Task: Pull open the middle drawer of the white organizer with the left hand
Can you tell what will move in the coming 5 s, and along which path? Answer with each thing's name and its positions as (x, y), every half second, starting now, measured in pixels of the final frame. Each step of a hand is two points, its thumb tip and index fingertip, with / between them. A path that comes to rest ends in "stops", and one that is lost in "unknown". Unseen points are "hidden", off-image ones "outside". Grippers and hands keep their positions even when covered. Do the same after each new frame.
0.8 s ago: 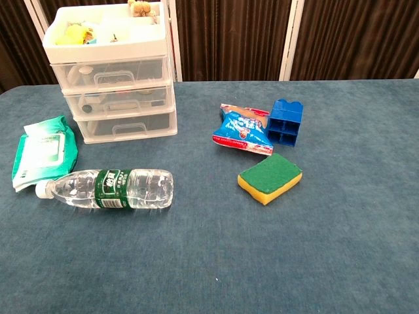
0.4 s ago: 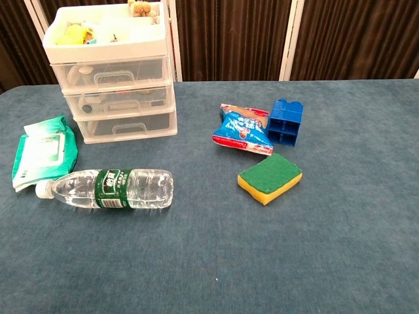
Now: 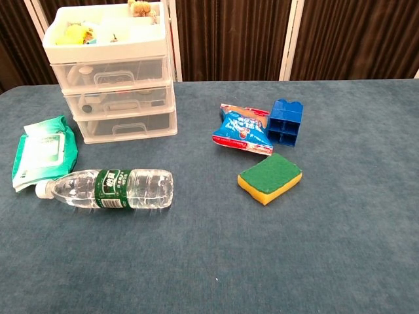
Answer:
translucent middle drawer: (122, 92) (122, 92) (122, 92) (122, 92) (122, 92) (122, 92) (124, 91) (126, 93) (127, 99) (127, 103) (127, 103)
left robot hand: outside outside outside (105, 101)/(93, 110) (124, 110)/(118, 118) (139, 111)/(134, 118) (143, 111)/(139, 119) (148, 113)/(143, 123) (148, 120)/(140, 130) (140, 122)/(125, 133) (129, 103)/(108, 109)

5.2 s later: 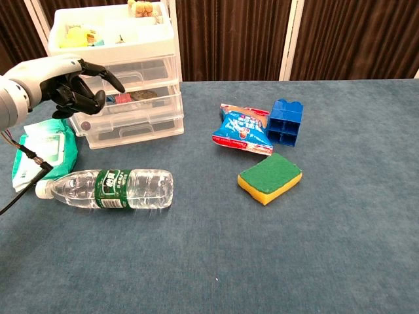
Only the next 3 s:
translucent middle drawer: (127, 103) (127, 103) (127, 103) (128, 109) (132, 115) (135, 119) (136, 121)
left robot hand: (124, 90)/(101, 93) (98, 101)/(78, 103) (90, 111)/(71, 114) (90, 124)/(69, 120) (100, 135)/(78, 130) (98, 130)/(78, 135) (83, 107)/(68, 136)

